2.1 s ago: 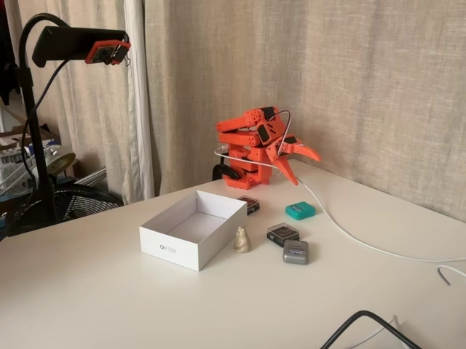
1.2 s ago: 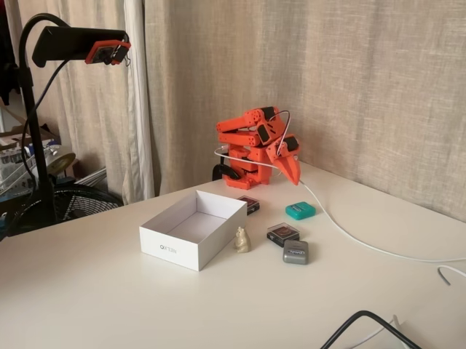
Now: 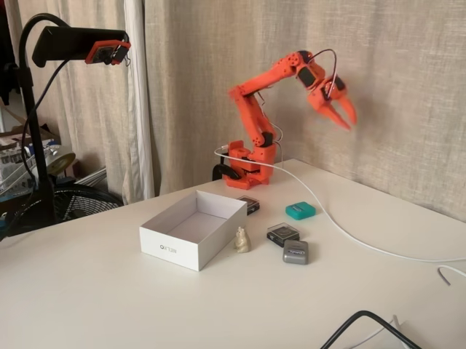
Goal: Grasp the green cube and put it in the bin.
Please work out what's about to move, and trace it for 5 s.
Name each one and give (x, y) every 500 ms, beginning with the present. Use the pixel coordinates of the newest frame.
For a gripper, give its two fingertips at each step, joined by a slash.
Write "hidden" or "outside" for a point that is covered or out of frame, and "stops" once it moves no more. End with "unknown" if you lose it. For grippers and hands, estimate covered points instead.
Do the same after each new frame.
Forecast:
gripper: (350, 129)/(355, 125) (320, 160)/(343, 156) (293, 175)/(312, 186) (300, 187)/(322, 202) (289, 190)/(308, 209) (289, 197)/(307, 218) (288, 205)/(306, 227) (293, 209)/(313, 229) (291, 210)/(306, 227) (290, 211)/(298, 222) (289, 212)/(297, 223)

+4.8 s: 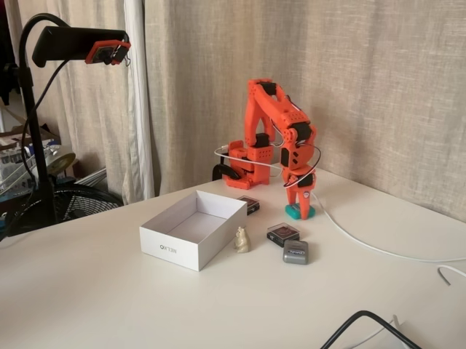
teal dental floss case: (300, 211) (299, 212) (299, 200) (299, 188) (246, 185) (204, 184) (199, 191) (195, 214) (191, 232) stops
gripper: (290, 212)/(299, 223) (289, 212)/(297, 222) (300, 213)/(309, 222) (292, 191)/(298, 195) (230, 182)/(223, 184) (209, 188)/(197, 191) (203, 191)/(185, 194) (213, 188)/(187, 187) (333, 142)/(363, 114) (324, 150)/(349, 121) (311, 168)/(335, 144)

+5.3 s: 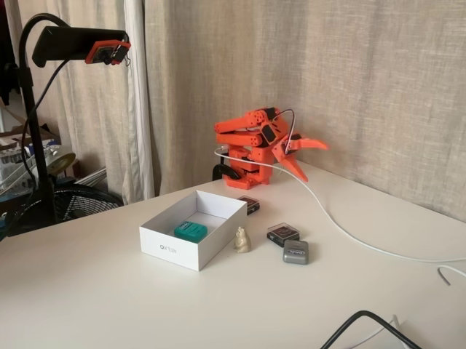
gripper: (304, 177)/(331, 158) (305, 181)/(325, 168) (305, 182)/(305, 182) (308, 180)/(308, 180) (310, 180)/(310, 180) (303, 183)/(303, 183) (300, 185)/(300, 185) (296, 186)/(296, 186) stops

